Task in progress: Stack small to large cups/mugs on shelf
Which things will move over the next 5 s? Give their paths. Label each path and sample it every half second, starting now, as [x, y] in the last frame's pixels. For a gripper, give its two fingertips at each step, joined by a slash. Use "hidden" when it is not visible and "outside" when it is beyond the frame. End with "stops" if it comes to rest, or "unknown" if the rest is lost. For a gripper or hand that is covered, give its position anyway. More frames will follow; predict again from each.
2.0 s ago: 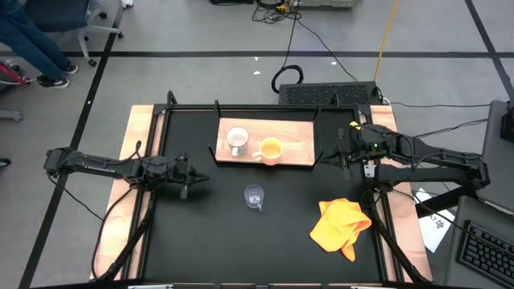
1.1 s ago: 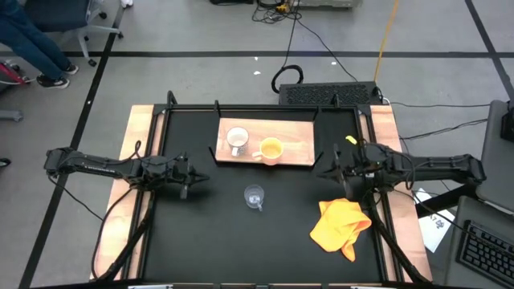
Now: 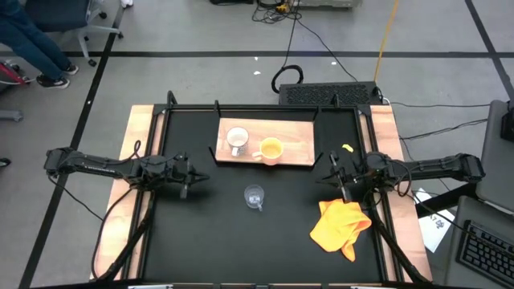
left gripper: [210, 178]/[210, 177] [210, 177]/[210, 176] [210, 176]/[210, 174] [211, 177]/[211, 176] [224, 178]/[224, 177] [233, 180]/[233, 178] [238, 182]/[238, 181] [251, 181]/[251, 179] [259, 178]/[259, 177] stops

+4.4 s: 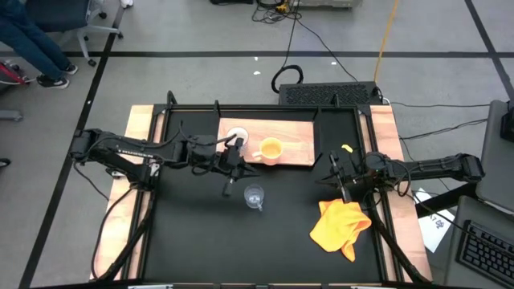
left gripper: [261, 176]/[261, 173] [260, 176]/[260, 174] [258, 176]/[258, 174] [257, 177]/[257, 175] [255, 181]/[255, 178] [253, 184]/[254, 181] [252, 187]/[253, 183] [252, 190]/[254, 181] [252, 192]/[254, 181] stops

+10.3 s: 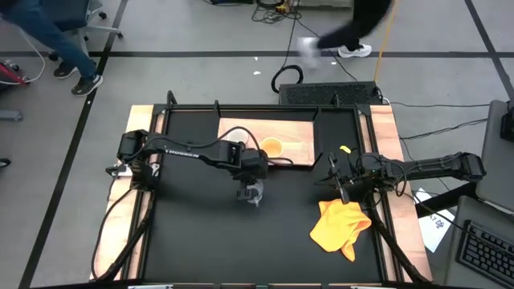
clear plastic cup: [253, 191] [252, 188] [251, 185] [259, 184] [270, 184] [281, 184] [283, 188] [284, 192] [285, 196] [285, 198] [287, 200]
left gripper: [252, 188]/[253, 185] [251, 185]/[252, 182] [249, 181]/[250, 179] [258, 180]/[258, 178] [269, 180]/[269, 178] [280, 180]/[280, 177] [282, 184]/[282, 181] [283, 188]/[283, 186] [284, 192]/[284, 189] [285, 194]/[285, 191] [286, 196]/[286, 193]

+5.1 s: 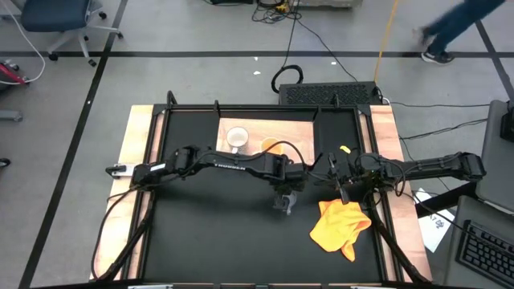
left gripper: [287, 196]/[287, 193] [288, 196]/[288, 193] [289, 196]/[289, 193] [289, 197]/[290, 195] [287, 198]/[288, 196] [285, 199]/[286, 197] [284, 199]/[285, 197] [284, 200]/[285, 195] [283, 203]/[285, 193] [282, 202]/[284, 191] [278, 197]/[280, 185]

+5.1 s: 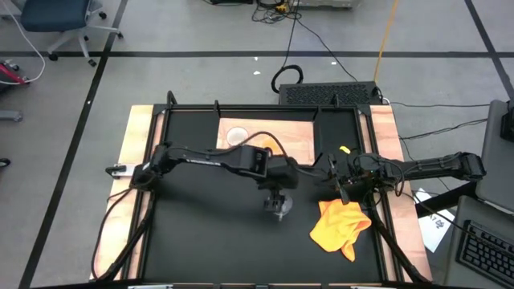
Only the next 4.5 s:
left gripper: [277, 195]/[279, 183] [265, 188]/[267, 176] [254, 182]/[255, 170] [243, 176]/[244, 164] [235, 171]/[236, 164] [228, 166]/[228, 164] [222, 165]/[222, 162] [216, 166]/[216, 164] [211, 167]/[211, 165] [207, 168]/[207, 166]

